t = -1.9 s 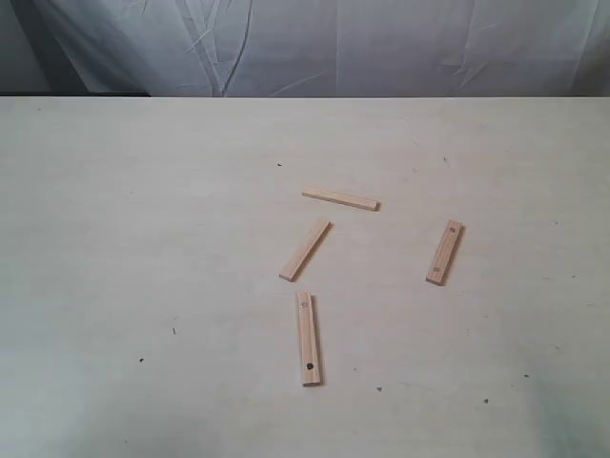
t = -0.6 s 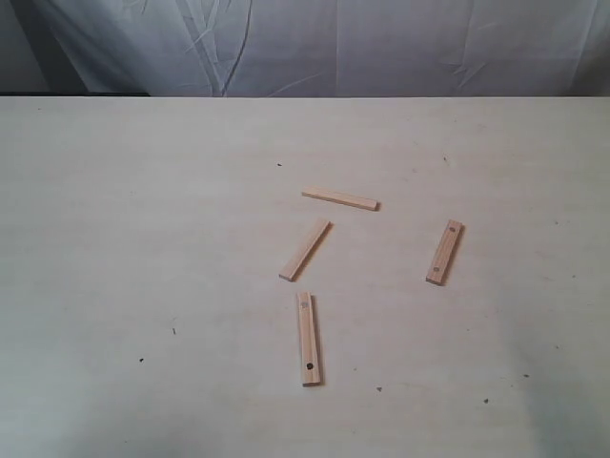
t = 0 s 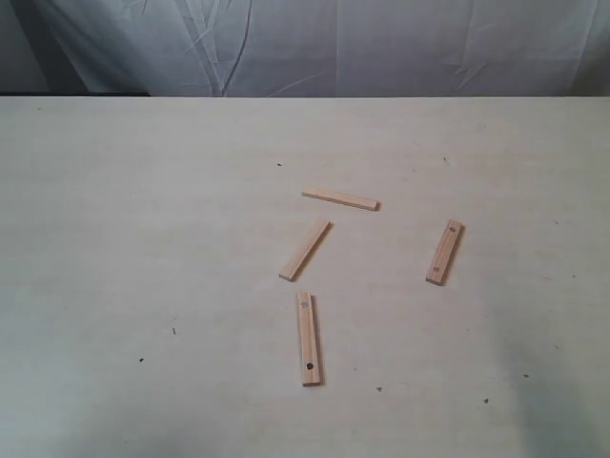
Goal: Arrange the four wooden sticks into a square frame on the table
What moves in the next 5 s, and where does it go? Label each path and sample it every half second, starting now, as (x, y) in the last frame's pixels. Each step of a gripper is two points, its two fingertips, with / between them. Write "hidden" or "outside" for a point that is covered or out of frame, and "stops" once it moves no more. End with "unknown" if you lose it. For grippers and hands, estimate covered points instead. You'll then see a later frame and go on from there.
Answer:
wooden stick with two dots: (444, 253) (444, 253) (444, 253) (444, 253) (444, 253) (444, 253) (433, 251) (372, 199) (368, 224) (399, 220) (403, 225)
robot's right gripper: outside outside (553, 174)/(553, 174) (415, 206)/(415, 206) (420, 220)/(459, 230) (428, 248)/(466, 258) (429, 253)/(446, 259) (350, 205)/(367, 210) (355, 224)/(372, 226) (391, 220)/(408, 219) (401, 239)/(418, 233)

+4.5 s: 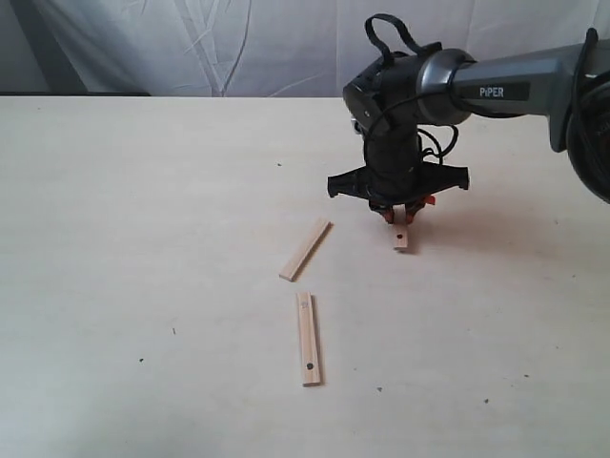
wooden stick with two dots: (399, 220) (403, 225) (408, 229) stops
robot's left gripper: outside outside outside outside outside outside outside outside outside (170, 129)/(171, 129) (291, 248)/(315, 260)
robot's right gripper: (391, 220)/(408, 219) (401, 239)/(418, 233) (402, 233)/(418, 227) (397, 234)/(421, 228) (396, 197)/(422, 195) (442, 218)/(469, 217) (424, 230)/(450, 229) (431, 229)/(432, 229) (467, 214)/(467, 214) (461, 196)/(461, 196) (455, 189)/(455, 189)

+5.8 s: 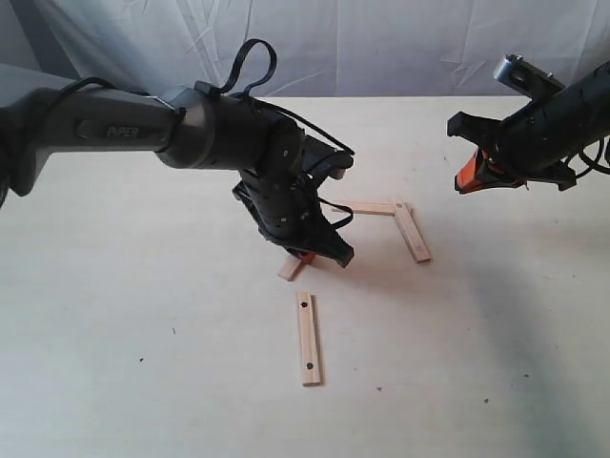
plain wooden stick: (304, 249) (319, 240) (333, 232) (348, 223) (348, 225) (349, 226) (349, 227) hidden hidden hidden (349, 227)
wooden stick with two dots: (308, 339) (308, 339) (308, 339) (308, 339) (308, 339) (308, 339) (308, 339) (309, 339) (330, 315) (367, 257) (383, 226)
robot's left gripper: (297, 248)/(313, 259) (329, 184)/(346, 188) (339, 220)/(356, 218) (345, 228)/(362, 225) (342, 228)/(372, 222) (222, 129)/(225, 129) (167, 131)/(167, 131) (128, 164)/(128, 164) stops
robot's right gripper: (456, 187)/(456, 187) (457, 185)/(457, 185) (457, 184)/(457, 184) (457, 184)/(457, 184) (457, 184)/(457, 184) (409, 214)/(409, 214) (329, 293)/(329, 292) (294, 337)/(322, 332) (297, 344)/(320, 340) (381, 246)/(394, 235) (399, 238)/(399, 222)

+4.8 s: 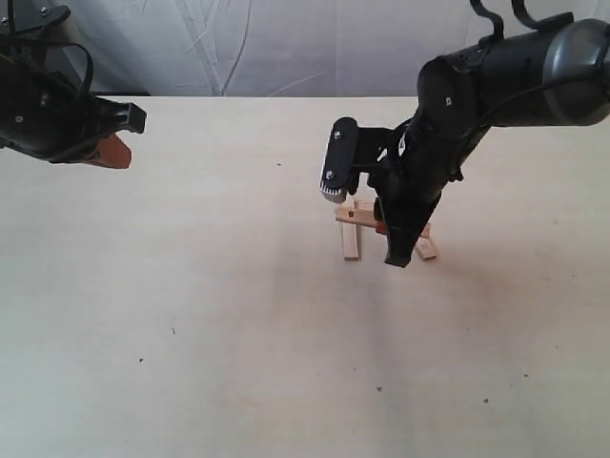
wooden stick with two dots: (382, 222) (385, 232) (385, 244) stops
robot's left gripper: (129, 162)/(130, 162) (131, 161)/(131, 161) (132, 156)/(132, 156) (132, 154)/(132, 154) (134, 152)/(135, 152) (125, 208)/(126, 208) (30, 177)/(30, 177) outside stops
robot's right gripper: (384, 234)/(386, 217) (390, 240)/(390, 224) (388, 257)/(387, 241) (384, 254)/(384, 237) (376, 223)/(382, 205) (396, 231)/(396, 230) (466, 198)/(467, 198) (551, 185)/(551, 185) (606, 165)/(607, 165) outside outside

